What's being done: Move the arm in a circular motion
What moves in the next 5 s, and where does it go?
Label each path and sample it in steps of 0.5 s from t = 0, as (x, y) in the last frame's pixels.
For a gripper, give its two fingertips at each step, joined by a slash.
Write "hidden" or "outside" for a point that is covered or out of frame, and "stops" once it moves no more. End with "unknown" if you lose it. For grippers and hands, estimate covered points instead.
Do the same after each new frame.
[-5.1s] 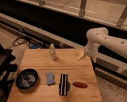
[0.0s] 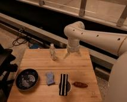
robot's right gripper: (66, 58)/(80, 56) (64, 58)/(78, 55) (62, 58)/(77, 55) (62, 58)/(77, 55) (62, 59)/(77, 56) (62, 58)/(77, 55) (68, 52)/(82, 51) (73, 48)/(87, 49) (70, 53)/(84, 53) (64, 56)/(78, 55) (62, 56)/(76, 54)

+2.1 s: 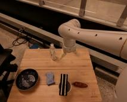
robot's right gripper: (62, 59)/(77, 56) (63, 58)/(77, 55) (70, 51)/(84, 50) (73, 48)/(87, 49) (69, 54)/(84, 54) (63, 56)/(78, 55) (61, 56)/(76, 54) (60, 56)/(75, 54) (60, 56)/(75, 54) (60, 56)/(75, 54) (71, 53)/(87, 53)

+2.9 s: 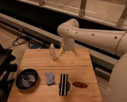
robot's right gripper: (62, 56)/(76, 54) (61, 56)/(76, 54) (60, 56)/(75, 54) (60, 57)/(75, 54) (69, 53)/(84, 53) (84, 52)/(99, 54) (92, 53)/(109, 55) (90, 56)/(107, 58) (83, 61)/(100, 61) (78, 60)/(95, 60) (70, 60)/(86, 58)

